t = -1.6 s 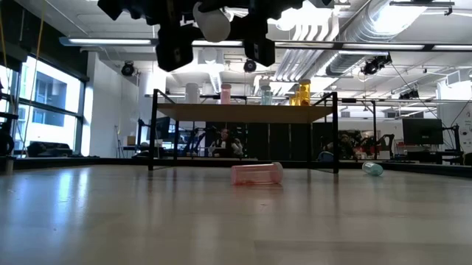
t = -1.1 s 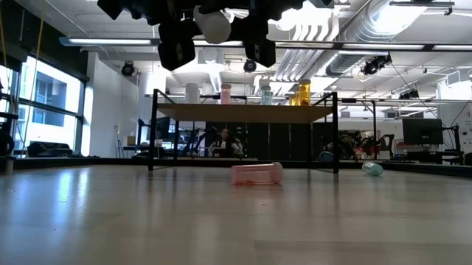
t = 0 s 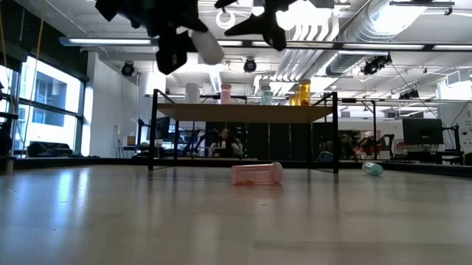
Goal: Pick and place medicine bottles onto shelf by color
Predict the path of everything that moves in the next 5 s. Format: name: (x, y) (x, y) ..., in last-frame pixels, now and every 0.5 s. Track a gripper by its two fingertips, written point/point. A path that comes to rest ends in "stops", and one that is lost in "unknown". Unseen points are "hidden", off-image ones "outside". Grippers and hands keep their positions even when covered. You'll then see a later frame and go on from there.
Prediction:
white medicine bottle: (207, 46) (196, 51) (185, 56) (184, 68) (189, 86) (190, 91) stops
robot's left gripper: (206, 46)/(206, 30) (182, 67)/(184, 59) (178, 61)/(182, 57) (182, 62)/(187, 58) (187, 82)/(192, 80) (189, 88)/(194, 87) (186, 89)/(193, 87) (186, 88)/(194, 85) (193, 65)/(202, 61) (190, 43)/(197, 38) (200, 33)/(203, 22)
robot's right gripper: (218, 13)/(226, 38) (236, 15)/(242, 32) (253, 21)/(260, 34) (262, 33)/(268, 45) (265, 39)/(271, 49) (265, 40)/(272, 50) (268, 45)/(275, 55) (269, 46)/(275, 56) (271, 49)/(277, 59) (279, 53)/(286, 63) (274, 38)/(283, 53)

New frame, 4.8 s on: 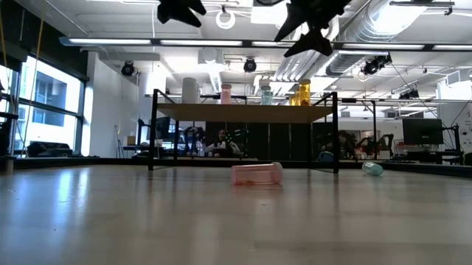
pink medicine bottle: (257, 174) (257, 174) (257, 174) (257, 174) (257, 174) (257, 174) (257, 174) (253, 173) (249, 172) (246, 109) (216, 56)
robot's left gripper: (199, 26)/(203, 16) (204, 40)/(206, 28) (211, 41)/(206, 24) (242, 56)/(241, 39) (251, 107)/(256, 99) (252, 149)/(257, 149) (251, 163)/(257, 163) (244, 179)/(249, 183) (245, 181)/(245, 182) (244, 126)/(243, 124) (213, 69)/(212, 64)
robot's right gripper: (277, 44)/(285, 57) (278, 39)/(290, 54) (298, 39)/(314, 54) (305, 41)/(319, 55) (304, 39)/(318, 54) (303, 40)/(317, 55) (303, 40)/(317, 55) (303, 40)/(317, 55) (302, 39)/(316, 54) (276, 16)/(288, 35) outside/(257, 3)

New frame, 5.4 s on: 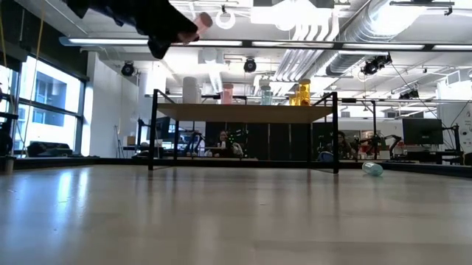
pink medicine bottle: (195, 29) (197, 7) (202, 11) (207, 15) (211, 18) (211, 18) (211, 19) (216, 27) (223, 40) (232, 54) (237, 68)
robot's left gripper: (198, 38)/(197, 32) (203, 12)/(202, 5) (215, 19)/(215, 12) (215, 24)/(215, 18) (215, 24)/(215, 18) (215, 24)/(215, 18) (215, 25)/(215, 19) (214, 30)/(215, 17) (208, 28)/(211, 14) (197, 15)/(201, 1) (183, 5)/outside
robot's right gripper: outside outside outside outside/(219, 6) (206, 0)/(211, 17) (207, 4)/(209, 13) (207, 6)/(209, 14) (209, 13)/(211, 22) (231, 14)/(234, 21) (236, 34)/(239, 38) (228, 60)/(233, 64)

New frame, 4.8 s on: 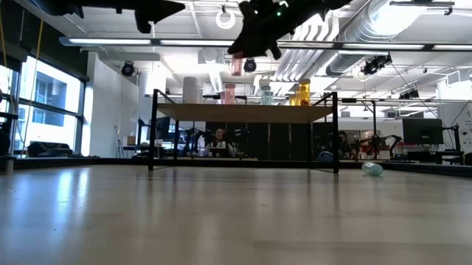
pink medicine bottle: (237, 63) (238, 75) (239, 88) (238, 91) (236, 89) (234, 90) (233, 92) (232, 92) (231, 91) (228, 89) (223, 89)
robot's left gripper: (186, 6)/outside (183, 7)/outside (182, 6)/outside (181, 5)/outside (181, 7)/(188, 2) (181, 7)/(188, 2) (181, 7)/(188, 2) (181, 8)/(188, 3) (182, 10)/(188, 5) (180, 13)/(187, 9) (180, 14)/(187, 9)
robot's right gripper: (230, 52)/(234, 55) (231, 71)/(237, 74) (232, 83)/(238, 85) (230, 80)/(237, 82) (228, 80)/(235, 81) (227, 80)/(234, 82) (226, 81)/(232, 83) (224, 82)/(231, 84) (225, 82)/(231, 84) (221, 78)/(227, 80) (212, 79)/(218, 82)

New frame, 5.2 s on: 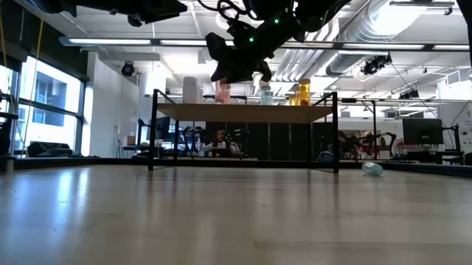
robot's left gripper: (180, 13)/(187, 9) (180, 13)/(187, 9) (180, 13)/(187, 9) (180, 13)/(187, 9) (180, 13)/(187, 9) (180, 13)/(187, 9) (181, 21)/(188, 17) stops
robot's right gripper: (212, 80)/(219, 82) (215, 84)/(222, 86) (215, 83)/(222, 85) (215, 83)/(223, 85) (214, 82)/(224, 85) (213, 73)/(223, 77) (230, 32)/(240, 38) (282, 29)/(292, 34) (331, 60)/(343, 62) (377, 72)/(390, 69) (393, 90)/(409, 88)

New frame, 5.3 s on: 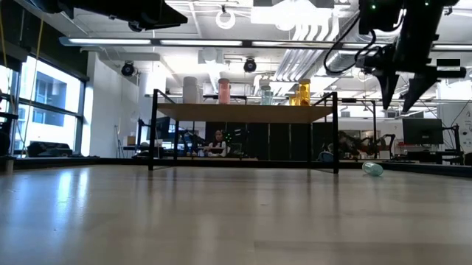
teal medicine bottle: (372, 169) (372, 169) (372, 169) (372, 169) (370, 169) (369, 169) (374, 169) (378, 167) (375, 162) (370, 152) (361, 130)
robot's right gripper: (386, 109)/(403, 111) (376, 133)/(394, 139) (374, 143)/(392, 150) (366, 154)/(384, 161) (360, 163)/(378, 170) (360, 165)/(378, 172) (374, 170)/(392, 175) (378, 172)/(389, 174) (379, 171)/(387, 174) (371, 157)/(377, 160) (359, 129)/(365, 132)

